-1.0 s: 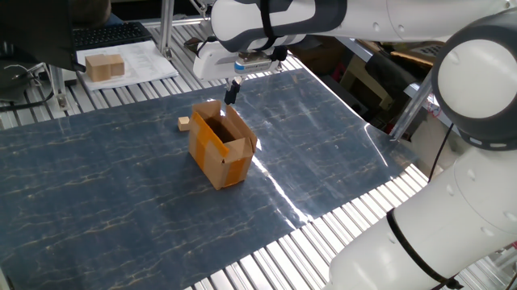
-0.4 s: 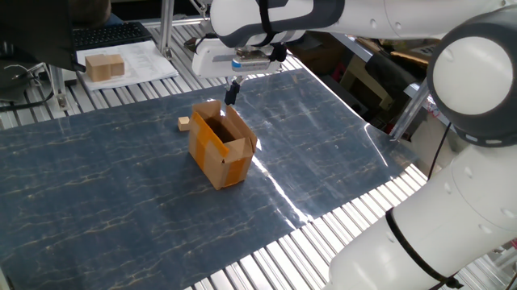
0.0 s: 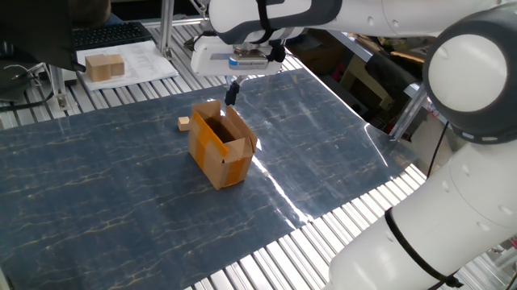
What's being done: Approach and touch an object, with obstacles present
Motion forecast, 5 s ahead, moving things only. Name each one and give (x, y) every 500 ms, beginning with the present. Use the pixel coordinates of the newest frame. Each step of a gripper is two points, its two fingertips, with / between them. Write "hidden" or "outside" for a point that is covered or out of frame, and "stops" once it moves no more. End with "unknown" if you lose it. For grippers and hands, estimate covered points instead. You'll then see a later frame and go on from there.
gripper: (229, 103)/(229, 103) (226, 97)/(226, 97) (221, 86)/(221, 86) (220, 86)/(220, 86) (219, 86)/(219, 86) (219, 86)/(219, 86) (219, 86)/(219, 86) (218, 85)/(218, 85) (217, 83)/(217, 83) (212, 82)/(212, 82) (203, 87)/(203, 87)

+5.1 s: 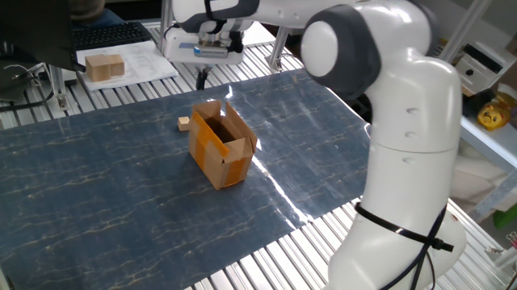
gripper: (199, 89)/(199, 89) (198, 93)/(198, 93) (197, 96)/(197, 96) (196, 104)/(196, 104) (198, 111)/(198, 111) (197, 117)/(197, 117) (195, 122)/(195, 122) (192, 123)/(192, 123) (189, 124)/(189, 124) (189, 122)/(189, 122) (193, 117)/(193, 117)

